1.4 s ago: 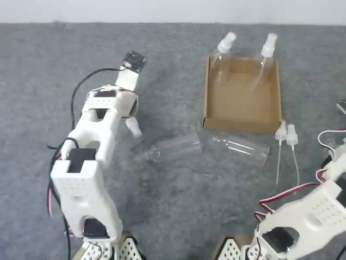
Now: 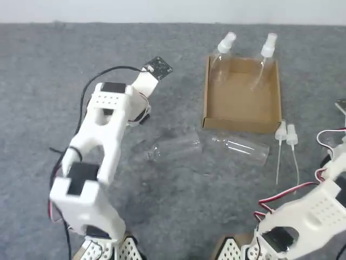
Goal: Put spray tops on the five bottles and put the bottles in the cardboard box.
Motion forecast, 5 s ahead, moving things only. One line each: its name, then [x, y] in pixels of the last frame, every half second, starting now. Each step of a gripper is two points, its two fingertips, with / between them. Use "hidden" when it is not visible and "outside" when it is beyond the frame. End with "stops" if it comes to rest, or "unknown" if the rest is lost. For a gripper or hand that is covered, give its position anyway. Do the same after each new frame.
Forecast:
white spray top: hidden hidden [122, 147] [123, 153] [124, 164] [125, 173] [125, 173] [122, 157] [110, 102] [111, 79] [122, 89]
clear plastic bottle: [333, 152] [333, 152] [333, 152] hidden hidden hidden hidden hidden hidden [167, 157] [164, 155]
left gripper: [123, 123]/[135, 127] [123, 126]/[133, 129] [124, 129]/[132, 132] [125, 135]/[132, 138] [126, 144]/[134, 146] [128, 151]/[136, 153] [128, 151]/[136, 153] [123, 129]/[132, 131] [97, 81]/[115, 79] [88, 56]/[106, 53] [101, 64]/[117, 60]
right gripper: [321, 164]/[344, 154] [321, 164]/[344, 154] [321, 164]/[344, 154] [319, 160]/[342, 152] [314, 155]/[338, 148] [310, 152]/[335, 145] [310, 155]/[335, 148] [319, 133]/[343, 129] [199, 135]/[223, 121] [149, 159]/[174, 144] [144, 155]/[170, 140]

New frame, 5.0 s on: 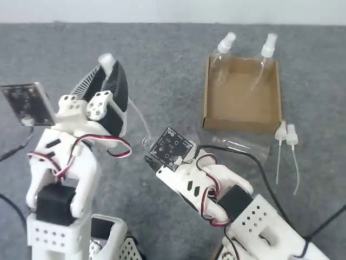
white spray top: [122, 89] [127, 100] [132, 111] [139, 118] [146, 123] [152, 123] [160, 103] [152, 80] [155, 95] [194, 71] [213, 63]
clear plastic bottle: [164, 155] [164, 153] [163, 151] [164, 149] [164, 147] [167, 144] [171, 129] [161, 108] [164, 123] [198, 100] [213, 87]
left gripper: [101, 64]/[117, 60] [108, 78]/[124, 75] [116, 92]/[131, 89] [117, 95]/[134, 93] [113, 90]/[136, 89] [105, 90]/[129, 87] [112, 103]/[139, 104] [136, 125]/[168, 135] [136, 124]/[170, 134] [136, 123]/[171, 134] [128, 121]/[143, 125]
right gripper: [144, 155]/[170, 140] [144, 152]/[167, 135] [143, 148]/[164, 130] [142, 144]/[162, 126] [141, 141]/[161, 123] [145, 137]/[165, 119] [152, 118]/[175, 105] [144, 98]/[170, 88] [146, 111]/[173, 104] [180, 86]/[207, 80] [201, 84]/[224, 81]

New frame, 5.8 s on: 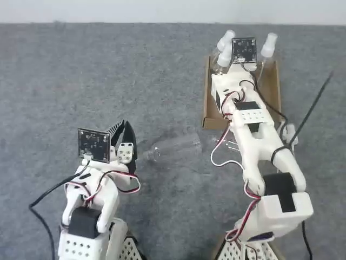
white spray top: [223, 65] [225, 66] [225, 66] [225, 66] [229, 67] [230, 66] hidden [230, 67] stops
right gripper: [213, 87]/[232, 87] [213, 87]/[234, 87] [213, 87]/[235, 87] [213, 87]/[236, 87] [213, 87]/[243, 87] [219, 95]/[249, 91] [238, 124]/[263, 113] [269, 141]/[288, 132] [288, 137]/[303, 136] [293, 132]/[304, 133] [294, 128]/[305, 129]

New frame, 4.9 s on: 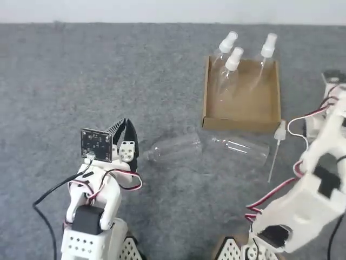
white spray top: hidden hidden hidden [166, 118] [169, 123] [171, 127] stops
clear plastic bottle: [242, 149] [242, 149] [242, 149] [242, 149] [242, 149] [242, 149] [242, 149] [242, 149] [242, 151] [243, 155] [242, 163]
left gripper: [125, 118]/[129, 119] [119, 118]/[123, 119] [113, 118]/[117, 119] [111, 118]/[114, 119] [113, 118]/[116, 119] stops
right gripper: [306, 131]/[316, 131] [248, 120]/[258, 118] [190, 108]/[200, 106] [157, 104]/[167, 100] [159, 109]/[171, 105] [167, 116]/[180, 111] [192, 131]/[207, 122] [218, 147]/[235, 132] [228, 157]/[247, 142] [228, 164]/[249, 151] [246, 153]/[265, 144]

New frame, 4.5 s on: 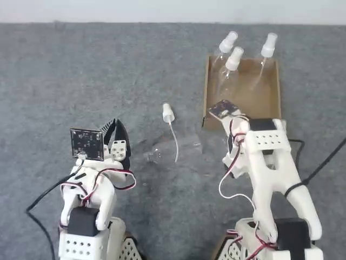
white spray top: [278, 145] [278, 145] [278, 145] [278, 145] hidden [296, 139] [296, 142] hidden [277, 146] [197, 148] [163, 143]
clear plastic bottle: [243, 155] [242, 163] [241, 171] [241, 175] [241, 175] [241, 175] [241, 175] [241, 175] [241, 175] [241, 175] hidden
right gripper: [228, 164]/[249, 151] [246, 153]/[265, 144] [263, 143]/[281, 138] [276, 137]/[292, 135] [284, 137]/[296, 136] [290, 132]/[304, 132] [285, 130]/[299, 129] [291, 129]/[302, 129] [268, 129]/[278, 128] [183, 130]/[193, 127] [151, 134]/[163, 128]

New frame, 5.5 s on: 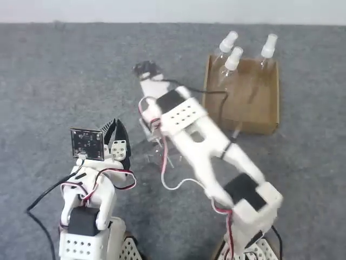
white spray top: [159, 141] [159, 141] [159, 141] [158, 143] [155, 145] [138, 151] [129, 154] [126, 150] [122, 146] hidden hidden
left gripper: [115, 119]/[118, 119] [113, 117]/[117, 118] [114, 115]/[134, 114] [132, 124]/[147, 122] [144, 132]/[155, 130] [133, 135]/[144, 136] [127, 135]/[138, 138] [125, 132]/[135, 134] [120, 131]/[130, 133] [117, 138]/[126, 140] [114, 145]/[123, 147]
right gripper: [150, 134]/[165, 125] [197, 139]/[215, 123] [222, 171]/[243, 156] [225, 177]/[247, 163] [227, 182]/[250, 169] [227, 182]/[249, 170] [227, 183]/[249, 171] [227, 184]/[249, 171] [227, 180]/[248, 167] [225, 171]/[246, 158] [224, 162]/[244, 148]

